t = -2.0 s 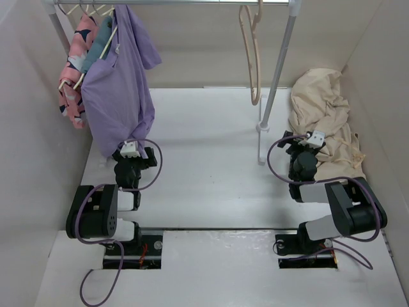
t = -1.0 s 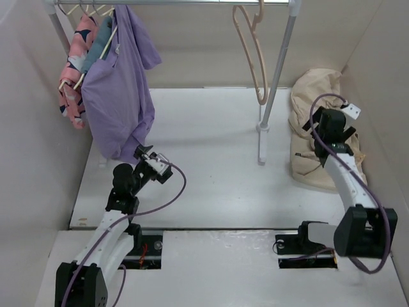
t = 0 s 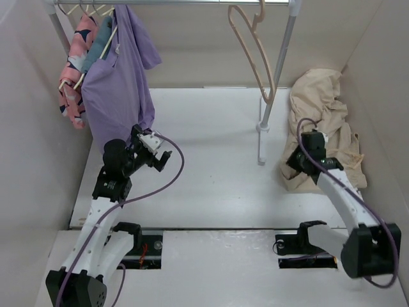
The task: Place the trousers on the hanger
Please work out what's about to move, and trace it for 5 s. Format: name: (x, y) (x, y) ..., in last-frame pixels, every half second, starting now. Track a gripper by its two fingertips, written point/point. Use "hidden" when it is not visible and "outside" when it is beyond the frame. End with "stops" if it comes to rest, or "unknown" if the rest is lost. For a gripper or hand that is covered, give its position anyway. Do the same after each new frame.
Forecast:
beige trousers: (322, 134) (291, 159) (256, 184) (256, 184) (255, 183) (249, 179) (243, 181) (252, 160) stops
robot's left gripper: (153, 133)/(172, 151) (158, 138)/(175, 156) (166, 139)/(179, 158) (240, 152)/(237, 175) (267, 180)/(266, 187) (252, 154)/(252, 155) (162, 124)/(163, 125) (123, 137)/(124, 138) (120, 170)/(121, 172) (115, 182)/(117, 184) (107, 192)/(112, 198)
robot's right gripper: (289, 162)/(289, 162) (210, 182)/(210, 182) (199, 181)/(218, 170) (277, 167)/(294, 183) (290, 173)/(304, 192) (288, 179)/(301, 198) (284, 185)/(290, 191) (314, 116)/(317, 119) (310, 134)/(327, 148) (309, 169)/(319, 181) (335, 178)/(335, 178)

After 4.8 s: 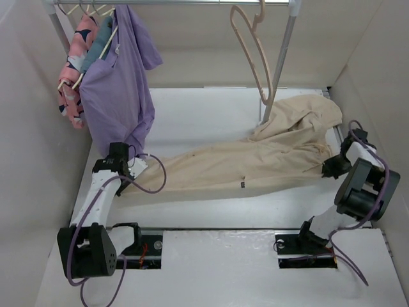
beige trousers: (251, 156) (246, 173) (246, 173) (246, 173) (243, 176) (236, 182) (229, 189) (223, 195) stops
robot's left gripper: (110, 191)/(111, 192) (104, 197)/(118, 212) (137, 163)/(148, 178) (147, 157)/(159, 170) (144, 153)/(157, 166) (152, 153)/(162, 165) (167, 147)/(179, 160) (189, 151)/(199, 162) (216, 144)/(227, 157) (210, 140)/(222, 151) (211, 145)/(219, 153)
robot's right gripper: (324, 176)/(324, 176) (329, 182)/(335, 195) (332, 136)/(347, 155) (302, 94)/(316, 108) (301, 122)/(301, 122) (292, 137)/(292, 137) (218, 181)/(218, 181) (224, 160)/(243, 153) (282, 150)/(300, 162) (282, 142)/(298, 151) (296, 148)/(296, 148)

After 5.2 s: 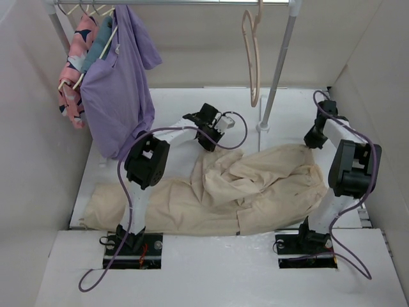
beige trousers: (222, 196) (227, 186) (225, 183) (221, 180) (221, 180) (221, 179) (221, 180) (223, 182) (224, 185) (225, 185) (228, 192)
robot's left gripper: (212, 149)/(213, 150) (144, 110)/(146, 110) (145, 152)/(147, 153) (133, 160)/(142, 170) (147, 133)/(158, 140) (132, 141)/(144, 147) (135, 149)/(137, 150) (110, 116)/(112, 117) (113, 172)/(115, 173) (98, 166)/(99, 167) (99, 212)/(103, 218)
robot's right gripper: (309, 147)/(309, 147) (330, 151)/(330, 151) (334, 149)/(334, 149) (345, 141)/(345, 141) (338, 140)/(338, 140) (338, 137)/(338, 137) (338, 137)/(338, 137) (342, 130)/(342, 130) (350, 141)/(350, 141) (362, 142)/(362, 142) (351, 168)/(354, 183)

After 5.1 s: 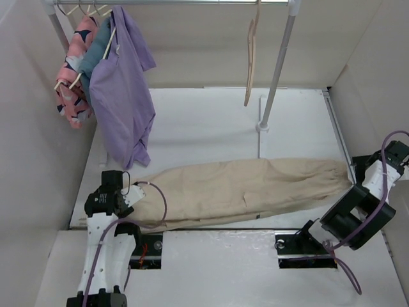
beige trousers: (228, 193) (228, 193) (228, 188) (229, 173) (228, 173) (228, 173) (234, 174) (245, 173) (253, 172) (254, 172) (260, 170)
robot's left gripper: (96, 207)/(105, 221) (100, 180)/(113, 202) (135, 189)/(142, 207) (134, 160)/(144, 174) (130, 173)/(141, 190) (129, 177)/(141, 193) (130, 177)/(142, 193) (132, 173)/(144, 189) (139, 178)/(148, 195) (149, 192)/(149, 194) (141, 185)/(139, 199)
robot's right gripper: (353, 166)/(356, 183) (335, 141)/(344, 153) (312, 168)/(321, 179) (307, 135)/(319, 145) (325, 152)/(339, 169) (322, 163)/(327, 169) (338, 154)/(338, 154) (356, 145)/(356, 146) (366, 138)/(367, 138) (366, 138)/(366, 138) (376, 128)/(376, 128)

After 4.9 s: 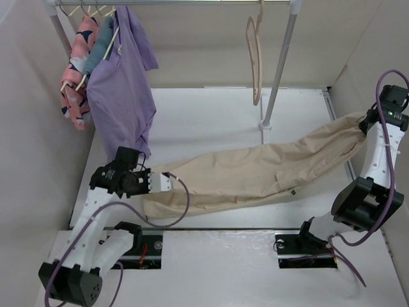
beige trousers: (257, 171) (272, 167) (270, 167) (253, 175) (228, 181) (216, 185) (212, 190) (209, 192) (210, 187) (212, 174) (212, 174)
robot's left gripper: (141, 185)/(141, 188) (148, 174)/(144, 198) (170, 172)/(171, 192) (173, 174)/(175, 191) (164, 172)/(170, 189) (156, 171)/(165, 186) (135, 158)/(158, 174) (141, 156)/(161, 172) (162, 174)/(167, 192) (162, 145)/(168, 162) (154, 162)/(159, 183)
robot's right gripper: (370, 134)/(371, 134) (374, 116)/(375, 116) (369, 109)/(370, 109) (307, 128)/(307, 128) (230, 151)/(230, 151) (199, 142)/(200, 142) (170, 174)/(179, 166) (185, 186)/(197, 171) (237, 176)/(237, 176) (245, 158)/(245, 158) (245, 166)/(252, 169)

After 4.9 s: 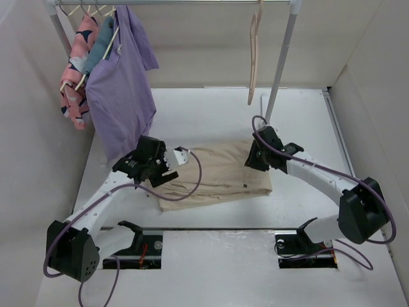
robot's left gripper: (154, 157)/(162, 177) (154, 163)/(155, 185) (155, 166)/(155, 169) (155, 170)/(155, 172) (151, 185)/(147, 199) (161, 176)/(159, 192) (162, 180)/(163, 185) (161, 153)/(168, 171) (168, 143)/(183, 160) (170, 145)/(185, 163) (171, 146)/(185, 164)
robot's right gripper: (246, 164)/(251, 166) (245, 170)/(254, 173) (254, 167)/(263, 170) (258, 169)/(267, 173) (255, 170)/(264, 173) (248, 156)/(248, 156) (248, 150)/(248, 150) (250, 131)/(258, 134) (269, 82)/(287, 86) (250, 39)/(265, 44) (242, 50)/(245, 51)

